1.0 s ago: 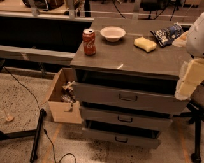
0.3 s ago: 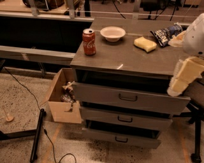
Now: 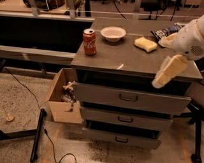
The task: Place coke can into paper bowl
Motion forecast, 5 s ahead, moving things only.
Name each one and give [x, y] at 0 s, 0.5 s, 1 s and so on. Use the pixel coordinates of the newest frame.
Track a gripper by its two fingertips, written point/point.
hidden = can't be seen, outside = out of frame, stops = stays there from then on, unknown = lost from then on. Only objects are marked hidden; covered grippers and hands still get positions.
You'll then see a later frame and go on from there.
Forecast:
red coke can: [89, 42] [89, 42] [89, 42] [89, 42] [89, 42] [89, 42] [89, 42] [89, 42] [89, 42] [96, 35] [105, 24]
robot gripper: [156, 85]/[159, 43] [134, 79]/[145, 43] [115, 67]/[134, 39] [111, 58]/[132, 34] [107, 54]/[129, 32] [94, 47]/[117, 30] [88, 44]/[108, 30] [84, 43]/[100, 31] [80, 43]/[93, 33] [89, 33]/[96, 28] [97, 19]/[104, 17]

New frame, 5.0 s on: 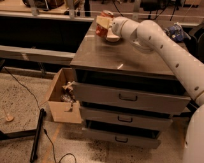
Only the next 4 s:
red coke can: [105, 24] [109, 17] [113, 16] [115, 20] [114, 23] [114, 25] [112, 27] stops
robot gripper: [97, 19]/[104, 17] [103, 11]/[109, 11] [106, 10]/[113, 10] [109, 15]/[116, 14] [108, 17]/[116, 16] [107, 19]/[117, 18] [104, 20]/[119, 18] [106, 17]/[124, 17] [115, 12]/[134, 13]

